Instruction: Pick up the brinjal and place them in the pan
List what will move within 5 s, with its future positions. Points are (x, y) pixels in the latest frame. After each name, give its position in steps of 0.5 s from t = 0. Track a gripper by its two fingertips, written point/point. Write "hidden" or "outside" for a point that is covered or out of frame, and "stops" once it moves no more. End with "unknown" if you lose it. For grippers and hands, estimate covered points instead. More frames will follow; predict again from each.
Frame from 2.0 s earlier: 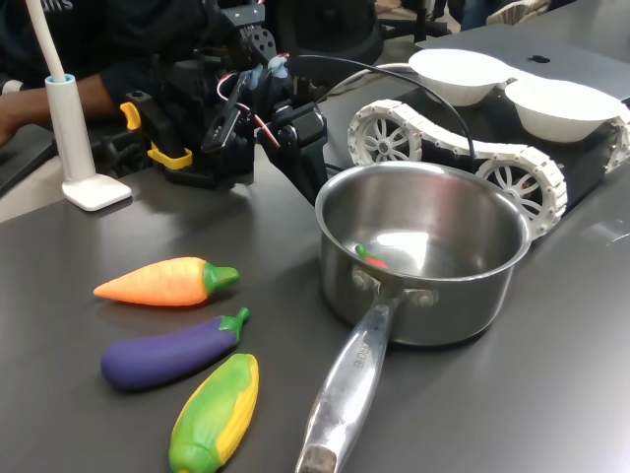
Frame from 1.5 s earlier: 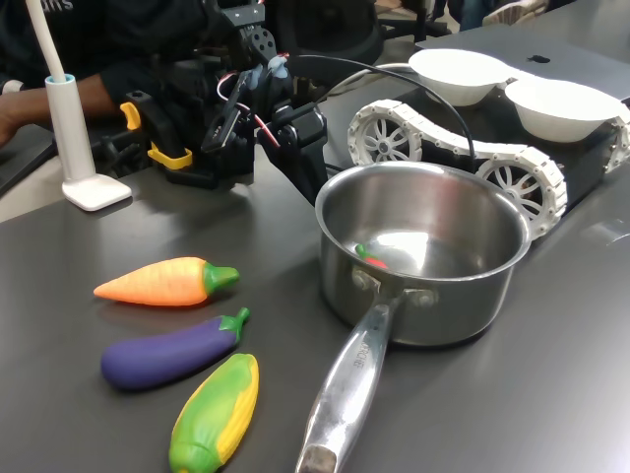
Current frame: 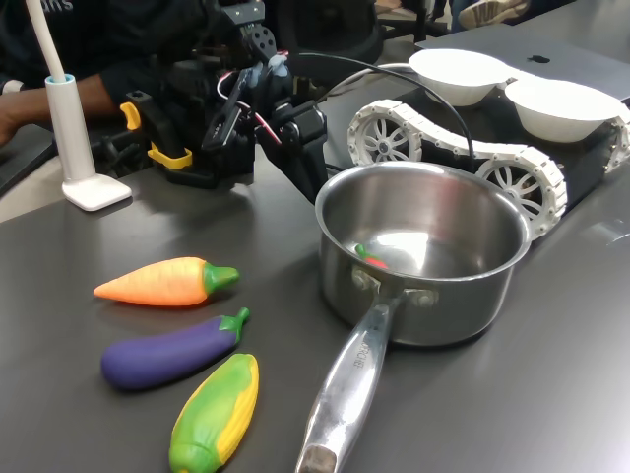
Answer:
black robot gripper: (326, 209)/(321, 209) (312, 195)/(307, 195) (297, 180)/(293, 180) (275, 152)/(272, 151) (252, 139)/(249, 138) (230, 147)/(227, 145) (210, 164)/(207, 162) (188, 182)/(187, 178) (163, 217)/(163, 211) (153, 254)/(153, 246) (136, 301)/(138, 289)

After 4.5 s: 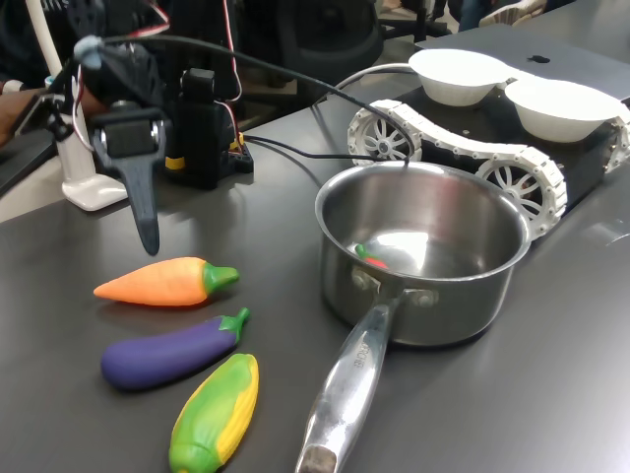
purple toy eggplant: (173, 353) (173, 353) (173, 353) (173, 353) (173, 353) (173, 353) (173, 353) (173, 353) (172, 348) (172, 341) (174, 332)
black robot gripper: (153, 254)/(153, 246) (136, 301)/(138, 289) (133, 320)/(136, 301) (162, 332)/(159, 311) (183, 346)/(175, 324) (186, 362)/(177, 337) (184, 372)/(174, 346) (184, 373)/(173, 348) (180, 359)/(172, 346) (180, 348)/(174, 339) (182, 337)/(177, 329)

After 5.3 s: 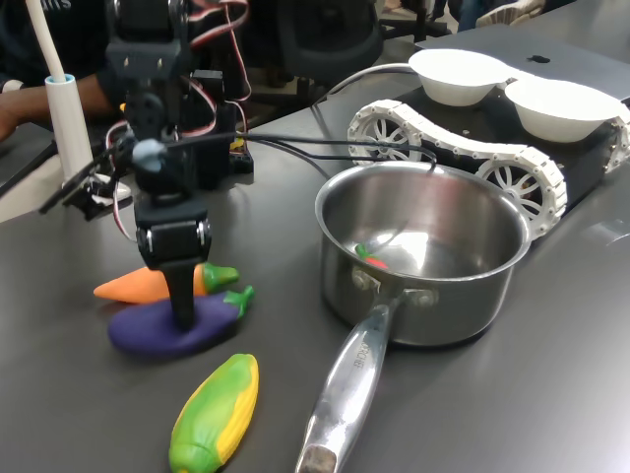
purple toy eggplant: (177, 324) (183, 244) (189, 164) (258, 110) (327, 93) (374, 124) (421, 156) (419, 158) (422, 175) (439, 238) (438, 237)
black robot gripper: (184, 329)/(179, 320) (189, 245)/(184, 241) (193, 162)/(189, 163) (265, 103)/(254, 110) (337, 85)/(321, 94) (386, 117)/(370, 123) (435, 150)/(418, 153) (435, 151)/(418, 155) (439, 147)/(418, 157) (456, 116)/(423, 157) (459, 64)/(425, 136)

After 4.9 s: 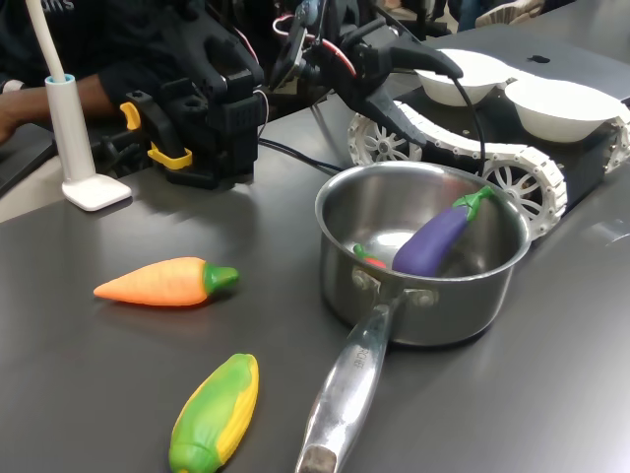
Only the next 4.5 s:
black robot gripper: (462, 76)/(425, 145) (445, 36)/(424, 106) (422, 67)/(417, 87) (406, 88)/(402, 93) (379, 129)/(374, 131) (347, 178)/(342, 179) (336, 197)/(331, 197) (329, 208)/(324, 208) stops

